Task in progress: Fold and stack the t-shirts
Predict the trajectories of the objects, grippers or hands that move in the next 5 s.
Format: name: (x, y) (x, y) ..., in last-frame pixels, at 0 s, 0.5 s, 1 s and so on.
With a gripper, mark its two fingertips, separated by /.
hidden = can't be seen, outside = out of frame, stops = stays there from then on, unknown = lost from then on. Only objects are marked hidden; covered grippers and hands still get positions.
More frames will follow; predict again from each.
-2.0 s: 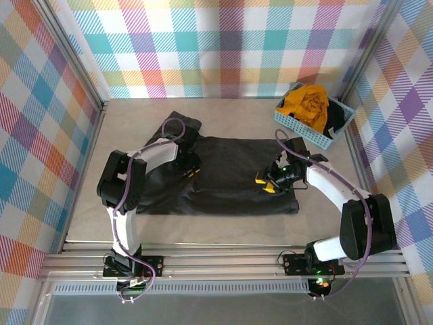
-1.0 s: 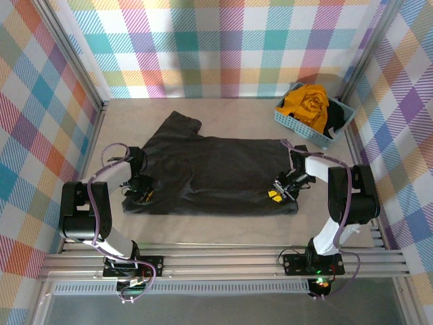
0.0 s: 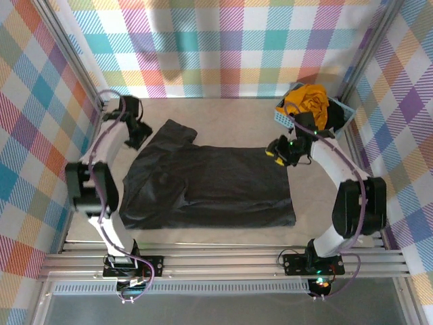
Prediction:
dark grey t-shirt: (202, 183) (202, 183) (202, 183) (202, 183) (202, 183) (202, 183) (202, 184) (204, 192) (205, 200) stops
robot's left gripper: (140, 145)/(147, 137) (154, 114)/(163, 107) (168, 119)/(177, 115) (169, 121)/(170, 121) (169, 117)/(169, 117) (169, 116)/(169, 116) (160, 124)/(161, 124) (136, 164)/(136, 164) (127, 205)/(127, 205) (128, 208)/(128, 208) (131, 209)/(131, 209)
robot's right gripper: (269, 153)/(276, 159) (268, 130)/(275, 136) (268, 129)/(274, 136) (276, 134)/(282, 140) (281, 144)/(287, 150) (279, 149)/(283, 153) (280, 148)/(280, 148) (286, 162)/(286, 162) (288, 185)/(288, 185) (289, 190)/(290, 190) (290, 185)/(295, 189)

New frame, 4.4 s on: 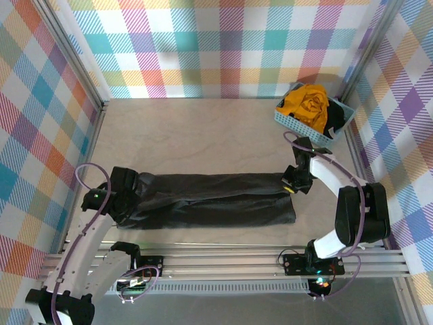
dark grey t-shirt: (205, 200) (205, 200) (205, 200) (205, 200) (205, 201) (205, 201) (205, 200) (207, 192) (209, 169) stops
robot's left gripper: (128, 207)/(128, 206) (131, 209)/(131, 209) (133, 209)/(133, 209) (145, 207)/(145, 207) (156, 210)/(157, 210) (152, 214)/(162, 208) (146, 182)/(151, 177) (142, 179)/(145, 176) (145, 155)/(152, 148) (164, 170)/(174, 164) (172, 173)/(179, 170)
robot's right gripper: (289, 188)/(289, 189) (291, 187)/(297, 191) (285, 193)/(285, 193) (287, 196)/(287, 196) (288, 194)/(288, 195) (282, 187)/(283, 188) (265, 184)/(267, 185) (267, 174)/(268, 175) (263, 139)/(270, 144) (244, 139)/(253, 145) (245, 143)/(253, 149)

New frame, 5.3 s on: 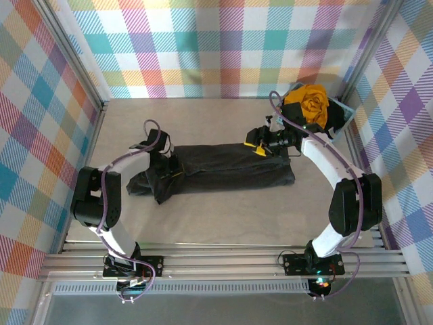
robot's left gripper: (180, 172)/(182, 171) (171, 174)/(182, 170) (164, 169)/(173, 167) (168, 173)/(174, 172) (177, 170)/(177, 170) (187, 181)/(188, 181) (187, 191)/(196, 187) (147, 180)/(154, 173) (147, 182)/(152, 177) (149, 177)/(149, 176) (144, 157)/(144, 157)
robot's right gripper: (245, 142)/(253, 149) (246, 146)/(253, 152) (241, 144)/(248, 150) (240, 145)/(247, 151) (240, 146)/(246, 151) (239, 146)/(245, 152) (239, 148)/(245, 153) (221, 151)/(226, 154) stops

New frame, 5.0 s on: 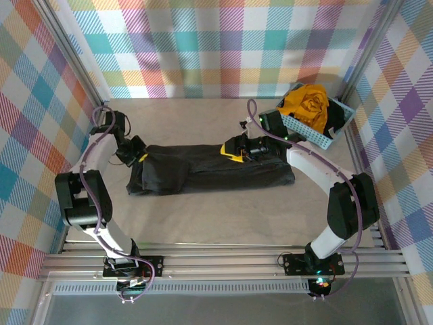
dark grey t-shirt: (209, 169) (209, 169) (209, 168) (219, 165) (229, 162) (237, 161) (241, 162) (241, 164) (235, 165) (230, 165) (227, 166)
robot's left gripper: (144, 157)/(144, 157) (136, 165)/(141, 161) (151, 172)/(154, 168) (166, 171)/(169, 166) (188, 130)/(191, 127) (227, 122)/(230, 119) (222, 113)/(232, 105) (214, 170)/(220, 165) (203, 160)/(208, 156) (190, 158)/(198, 152) (194, 231)/(206, 226)
robot's right gripper: (221, 152)/(227, 156) (224, 155)/(230, 159) (254, 150)/(258, 154) (268, 154)/(273, 156) (258, 194)/(264, 197) (225, 210)/(232, 214) (232, 184)/(240, 190) (265, 192)/(272, 197) (243, 208)/(252, 212) (235, 201)/(244, 206) (251, 223)/(261, 229)

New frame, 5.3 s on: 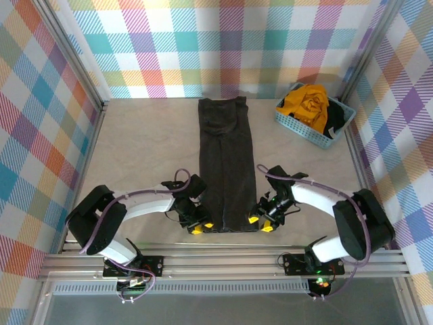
dark grey t-shirt: (227, 166) (227, 164) (227, 152) (226, 143) (226, 139) (226, 139) (226, 137) (224, 130) (223, 137) (223, 169) (223, 156)
robot's left gripper: (202, 231)/(210, 227) (208, 229)/(209, 228) (206, 200)/(206, 200) (206, 145)/(206, 145) (199, 148)/(207, 140) (197, 182)/(204, 172) (203, 177)/(205, 172) (207, 153)/(207, 153) (200, 174)/(200, 173) (192, 203)/(193, 202) (194, 150)/(195, 149)
robot's right gripper: (251, 222)/(261, 228) (254, 225)/(254, 225) (252, 196)/(252, 196) (247, 143)/(247, 144) (243, 138)/(253, 147) (251, 165)/(260, 174) (249, 170)/(255, 176) (249, 143)/(249, 143) (252, 169)/(252, 169) (251, 197)/(252, 197) (249, 145)/(249, 145)

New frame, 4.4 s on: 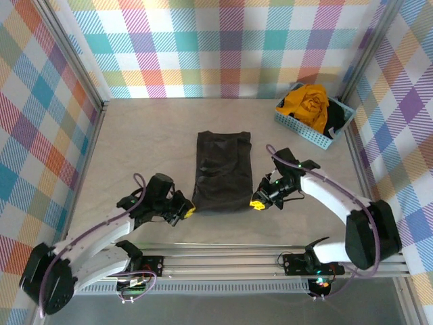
dark grey t-shirt: (223, 172) (223, 158) (223, 151) (223, 151) (223, 152) (201, 142) (162, 127) (154, 123) (145, 118) (140, 115) (140, 116)
robot's left gripper: (193, 209)/(193, 209) (193, 167)/(193, 167) (195, 138)/(201, 128) (220, 177)/(228, 162) (233, 173)/(237, 157) (229, 158)/(229, 158) (159, 136)/(159, 135) (149, 128)/(149, 127) (142, 139)/(153, 121) (129, 158)/(151, 142) (124, 174)/(147, 166)
robot's right gripper: (252, 205)/(252, 205) (250, 156)/(250, 157) (247, 115)/(254, 123) (255, 139)/(262, 147) (263, 158)/(268, 165) (264, 161)/(270, 168) (264, 158)/(270, 165) (262, 150)/(268, 157) (261, 131)/(272, 144) (287, 143)/(308, 155) (291, 163)/(314, 168)

